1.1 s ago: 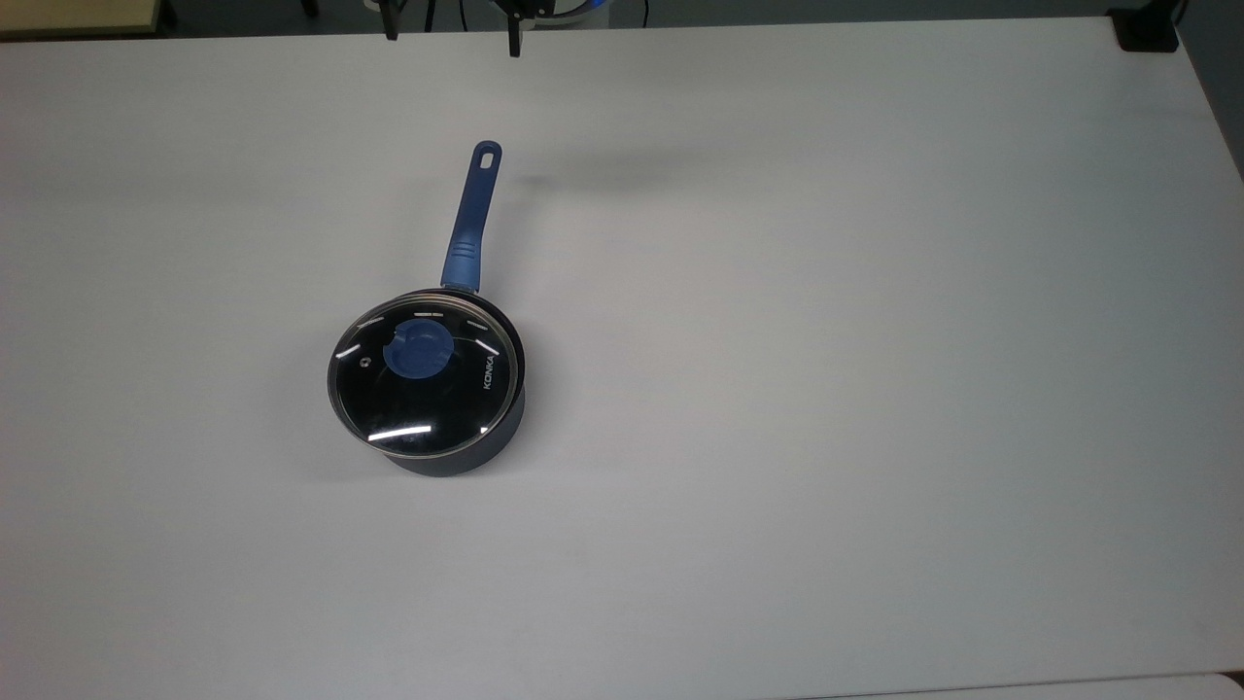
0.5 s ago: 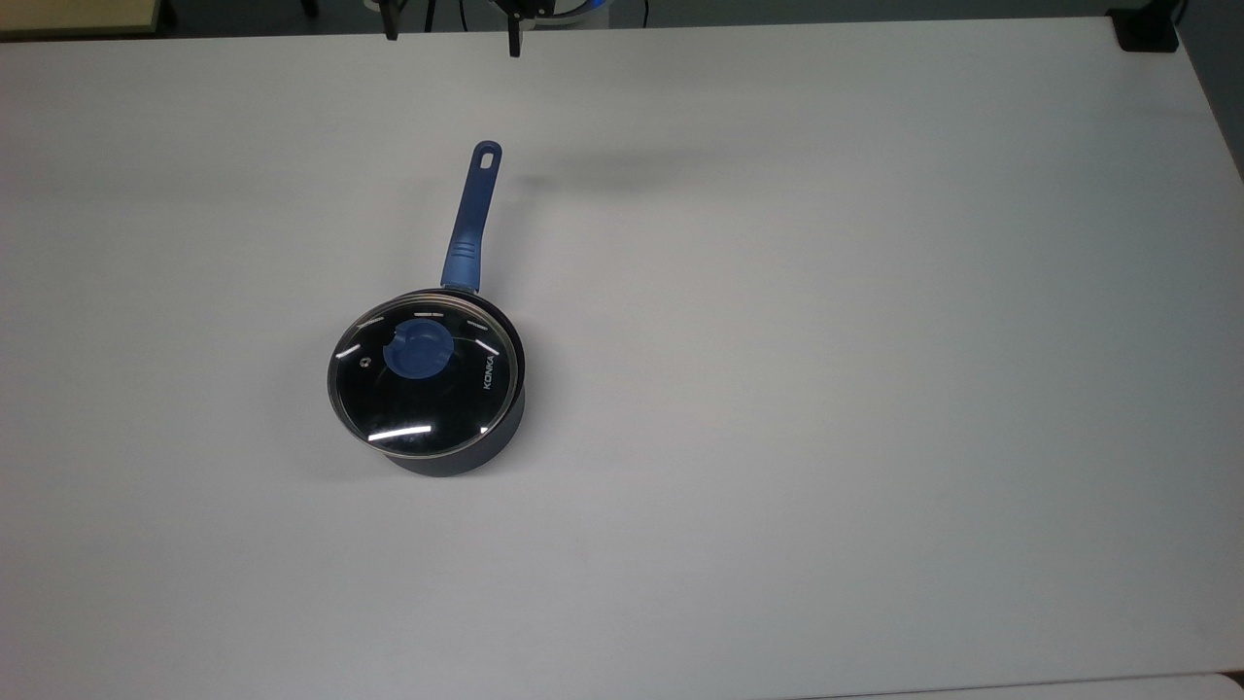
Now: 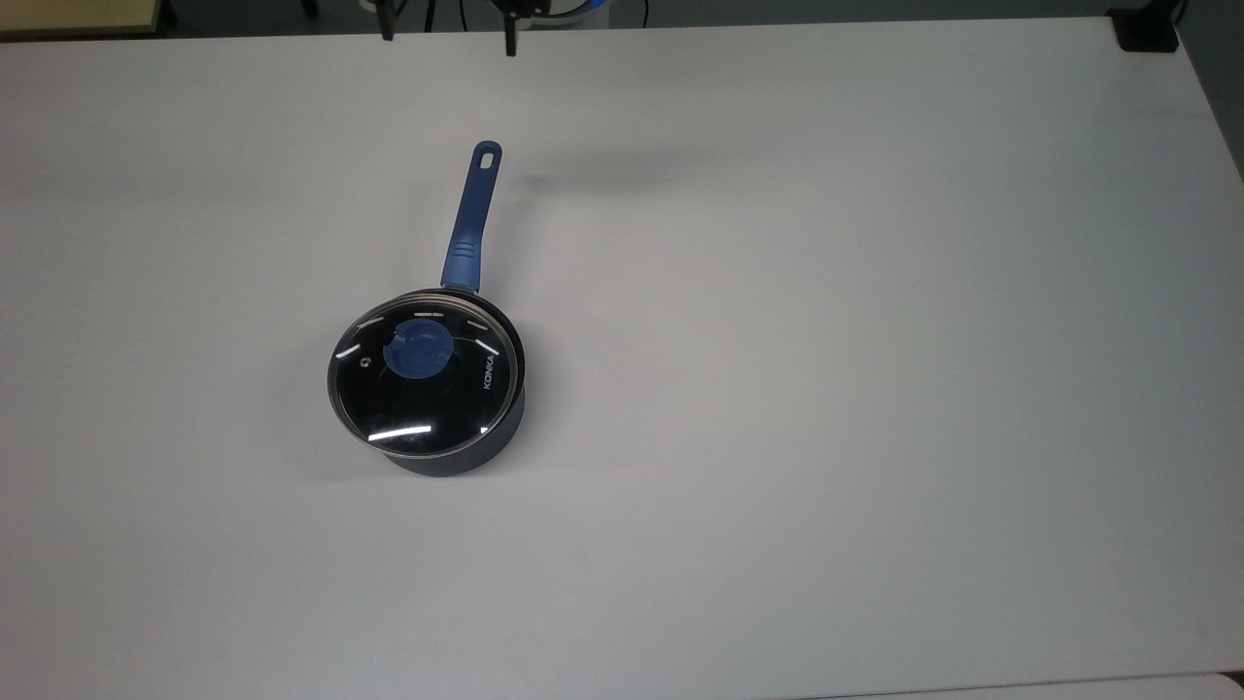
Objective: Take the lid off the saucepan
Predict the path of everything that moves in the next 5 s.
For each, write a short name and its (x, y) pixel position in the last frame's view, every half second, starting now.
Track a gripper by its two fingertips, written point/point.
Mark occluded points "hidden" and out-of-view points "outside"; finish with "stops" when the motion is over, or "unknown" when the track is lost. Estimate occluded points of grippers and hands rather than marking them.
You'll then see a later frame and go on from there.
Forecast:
glass lid with blue knob: (422, 373) (422, 373) (422, 373) (422, 373) (423, 374) (432, 367) (493, 297) (617, 178) (637, 189) (630, 208) (630, 222)
gripper: (389, 36)/(500, 47) (306, 128)/(411, 151) (344, 294)/(435, 324) (379, 338)/(466, 367) (388, 352)/(470, 380) (397, 363)/(452, 382) (456, 285)/(516, 300) (602, 149)/(658, 155) (617, 178)/(669, 179) (611, 208)/(660, 207) (592, 208)/(669, 208)

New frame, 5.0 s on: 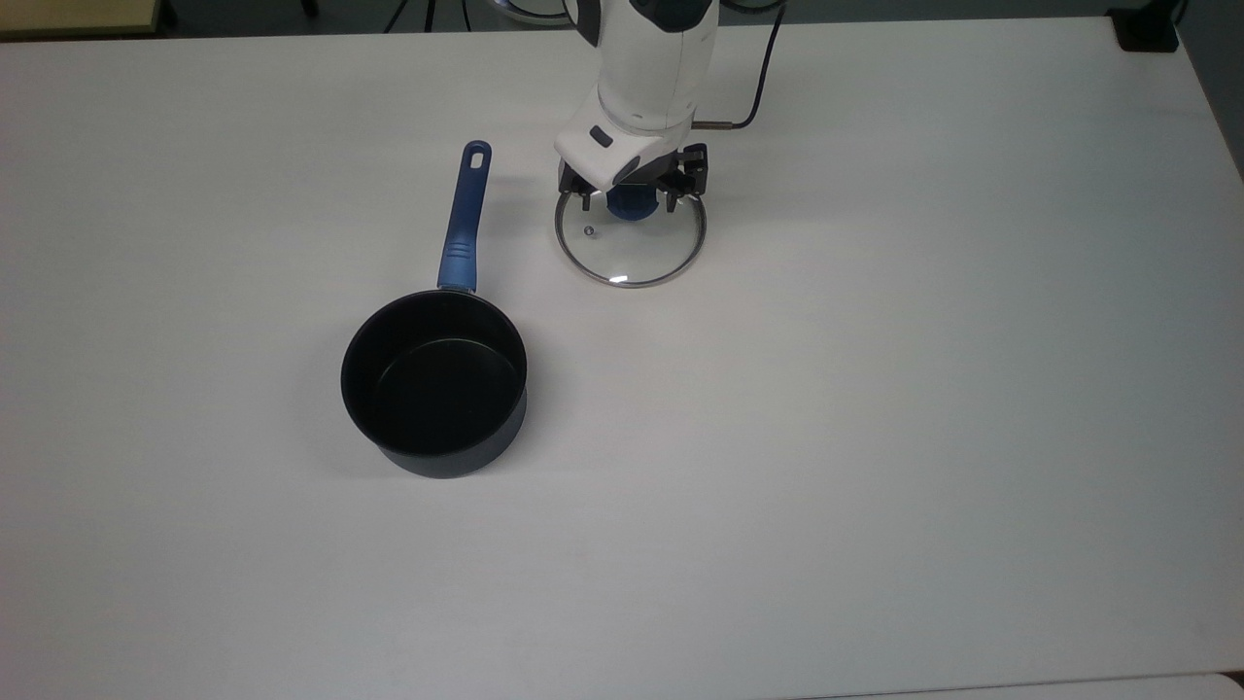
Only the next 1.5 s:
gripper: (593, 208)/(668, 208) (560, 137)/(651, 155) (395, 36)/(497, 68) outside/(421, 7)

